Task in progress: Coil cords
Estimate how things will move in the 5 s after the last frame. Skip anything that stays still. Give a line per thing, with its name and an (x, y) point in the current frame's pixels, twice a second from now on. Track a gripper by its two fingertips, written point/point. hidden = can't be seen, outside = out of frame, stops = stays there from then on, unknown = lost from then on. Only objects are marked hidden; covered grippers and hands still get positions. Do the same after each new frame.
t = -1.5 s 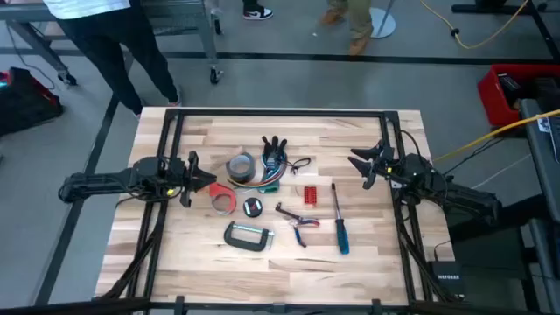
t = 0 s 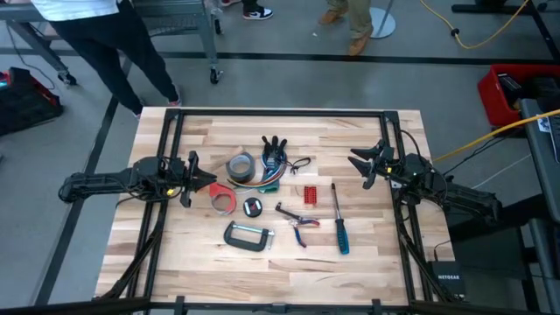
robot's left gripper: (217, 179)/(217, 181) (217, 179)/(217, 181) (218, 178)/(217, 181) (218, 176)/(217, 178) (219, 169)/(219, 169) (228, 170)/(228, 171) (249, 173)/(249, 175) (258, 169)/(260, 176) (251, 177)/(255, 183) (242, 197)/(246, 203) (245, 199)/(250, 204)
robot's right gripper: (348, 158)/(351, 151) (348, 156)/(352, 149) (348, 156)/(351, 149) (347, 165)/(347, 158) (346, 162)/(347, 157) (344, 163)/(346, 159) stops

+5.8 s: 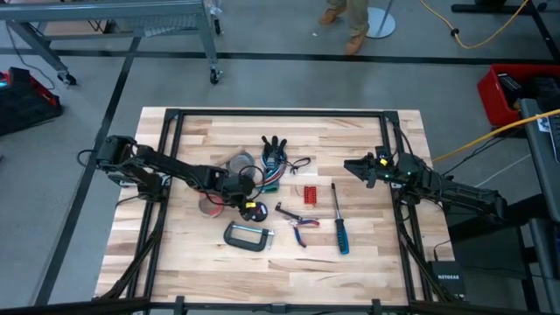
black spool of red wire: (258, 212) (258, 219) (257, 220) (262, 223) (268, 225) (278, 213) (291, 188) (302, 187) (297, 167) (298, 162) (300, 159)
robot's left gripper: (250, 207)/(254, 211) (253, 212)/(253, 212) (251, 213)/(252, 215) (252, 221)/(256, 225) (260, 224)/(261, 225) (270, 217)/(270, 217) (286, 187)/(286, 187) (293, 197)/(293, 197) (292, 166)/(292, 166) (298, 182)/(298, 182) (291, 170)/(291, 170)
robot's right gripper: (344, 166)/(344, 163) (344, 166)/(344, 163) (344, 166)/(344, 163) (344, 166)/(344, 163) (344, 166)/(344, 163) (344, 167)/(344, 164) (343, 173)/(343, 167) (338, 175)/(338, 168) (331, 177)/(332, 169) (325, 171)/(327, 163) (310, 162)/(312, 153)

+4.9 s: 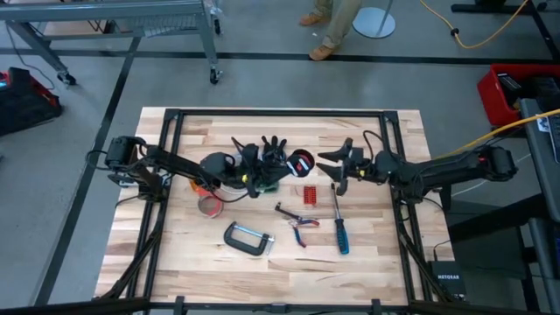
black spool of red wire: (301, 163) (297, 146) (296, 136) (298, 138) (296, 142) (293, 147) (293, 150) (293, 155) (293, 158) (298, 159) (308, 159)
robot's left gripper: (292, 171)/(292, 171) (291, 156)/(291, 156) (290, 143)/(290, 143) (293, 146)/(293, 146) (294, 151)/(294, 151) (296, 158)/(296, 158) (296, 160)/(296, 160) (297, 167)/(297, 167) (297, 168)/(297, 168) (297, 170)/(297, 172) (297, 176)/(296, 181)
robot's right gripper: (316, 163)/(317, 155) (297, 168)/(298, 158) (300, 155)/(302, 145) (301, 150)/(304, 140) (302, 148)/(305, 139) (301, 150)/(304, 141) (299, 158)/(301, 148) (299, 163)/(299, 154) (299, 159)/(299, 159) (304, 157)/(304, 157) (324, 157)/(324, 157)

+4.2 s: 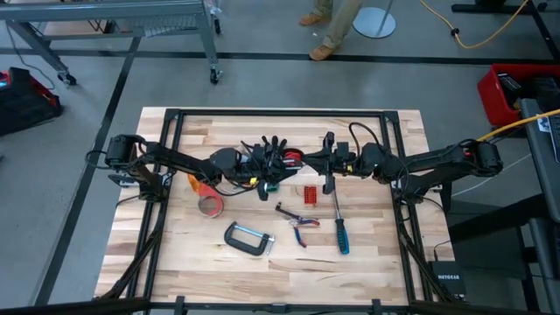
black spool of red wire: (292, 159) (302, 159) (312, 159) (313, 159) (300, 160) (297, 160) (297, 160) (294, 162) (282, 163) (281, 157) (280, 152)
robot's left gripper: (297, 169)/(297, 169) (297, 170)/(296, 174) (296, 186)/(295, 191) (295, 182)/(295, 190) (294, 172)/(296, 180) (293, 172)/(294, 177) (293, 168)/(294, 173) (293, 166)/(294, 171) (293, 167)/(295, 172) (295, 182)/(296, 188) (287, 161)/(290, 167)
robot's right gripper: (299, 160)/(299, 159) (311, 155)/(311, 155) (331, 156)/(331, 156) (316, 158)/(316, 158) (304, 159)/(304, 159) (304, 158)/(304, 158) (304, 159)/(304, 159) (300, 162)/(300, 162) (288, 162)/(288, 162) (287, 156)/(287, 156) (289, 146)/(289, 146)

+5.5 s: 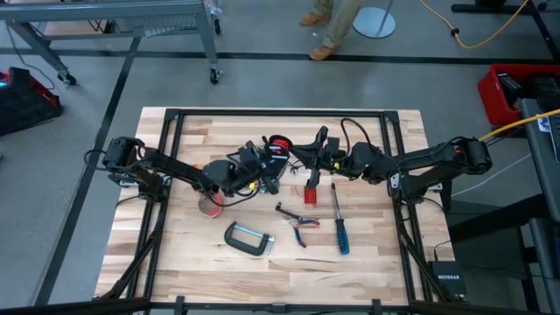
black spool of red wire: (279, 149) (279, 148) (278, 147) (280, 145) (281, 142) (280, 142) (286, 150) (293, 161) (295, 168) (296, 171) (289, 165)
robot's left gripper: (286, 149)/(290, 155) (286, 149)/(290, 155) (289, 152)/(289, 153) (289, 153)/(289, 154) (291, 159)/(291, 159) (290, 160)/(290, 160) (291, 163)/(293, 171) (291, 163)/(295, 174) (290, 167)/(294, 177) (292, 173)/(292, 174) (284, 168)/(284, 168)
robot's right gripper: (288, 146)/(288, 146) (287, 147)/(287, 147) (287, 147)/(287, 147) (289, 144)/(289, 144) (290, 141)/(290, 141) (290, 143)/(290, 143) (293, 151)/(293, 151) (305, 161)/(305, 161) (305, 169)/(305, 169) stops

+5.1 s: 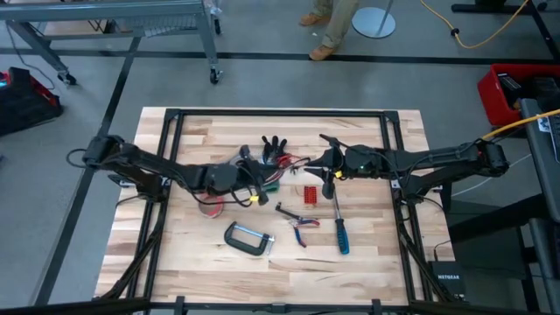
black spool of red wire: (285, 163) (285, 168) (280, 157) (271, 139) (250, 132) (268, 136) (280, 166) (284, 182) (284, 193) stops
robot's left gripper: (279, 167)/(279, 167) (279, 174)/(279, 174) (267, 147)/(267, 147) (262, 145)/(262, 145) (240, 150)/(240, 150) (263, 138)/(263, 138) (276, 168)/(276, 168) (279, 184)/(279, 184) (278, 197)/(278, 197) stops
robot's right gripper: (304, 170)/(305, 165) (304, 171)/(305, 164) (306, 184)/(306, 177) (308, 187)/(308, 180) (308, 187)/(308, 180) (308, 187)/(308, 180) (305, 177)/(306, 170) (302, 182)/(302, 174) (298, 185)/(298, 177) (302, 200)/(300, 193) (300, 195)/(298, 188)

